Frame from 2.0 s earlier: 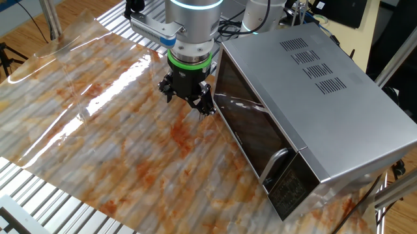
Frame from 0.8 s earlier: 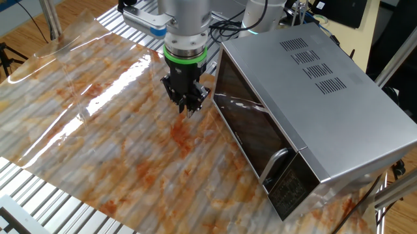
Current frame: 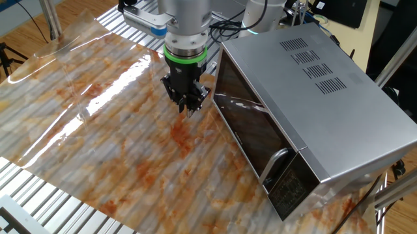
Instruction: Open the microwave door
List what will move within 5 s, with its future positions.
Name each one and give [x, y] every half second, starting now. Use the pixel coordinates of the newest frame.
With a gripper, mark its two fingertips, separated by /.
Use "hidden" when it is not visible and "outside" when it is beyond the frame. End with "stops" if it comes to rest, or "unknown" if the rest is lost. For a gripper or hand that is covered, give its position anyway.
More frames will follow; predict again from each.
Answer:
gripper: [189, 113]/[183, 110] [190, 113]/[184, 110] [190, 112]/[184, 109] [190, 112]/[185, 110] [187, 112]/[187, 112] [187, 119]/[187, 119] [194, 129]/[194, 129] [200, 139]/[200, 139] [203, 147]/[203, 147] [206, 146]/[206, 146] [206, 146]/[206, 146]

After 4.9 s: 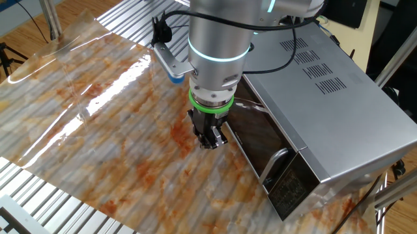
gripper: [206, 146]/[206, 146] [206, 146]/[206, 146] [206, 146]/[206, 146] [206, 146]/[206, 146] [217, 151]/[217, 151] [227, 154]/[226, 152] [241, 158]/[233, 146] [254, 161]/[242, 143] [265, 163]/[252, 143] [265, 166]/[252, 146] [265, 164]/[252, 148]

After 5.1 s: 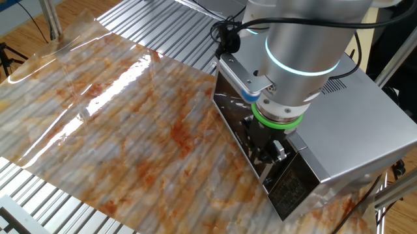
gripper: [261, 159]/[256, 153] [258, 156]/[258, 156] [261, 157]/[259, 155] [274, 164]/[264, 151] [280, 162]/[269, 149] [282, 162]/[271, 149] [281, 161]/[274, 152] [279, 159]/[276, 155] [279, 159]/[276, 155] [278, 160]/[275, 156] [271, 162]/[268, 158]

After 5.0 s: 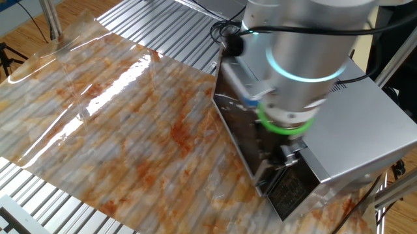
gripper: [272, 162]/[269, 158] [263, 163]/[260, 159] [259, 163]/[256, 159] [260, 165]/[256, 159] [254, 167]/[248, 159] [257, 172]/[241, 151] [254, 174]/[237, 152] [246, 171]/[230, 154] [221, 161]/[214, 155] [199, 150]/[199, 150] [194, 148]/[194, 148]

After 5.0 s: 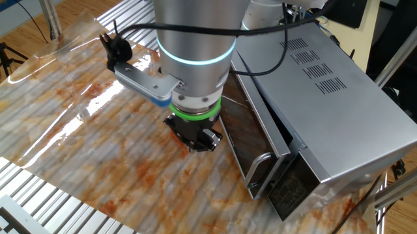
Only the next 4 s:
gripper: [194, 148]/[194, 148] [194, 148]/[194, 148] [194, 148]/[194, 148] [193, 147]/[193, 147] [177, 131]/[177, 131] [160, 119]/[160, 119] [153, 121]/[153, 121] stops

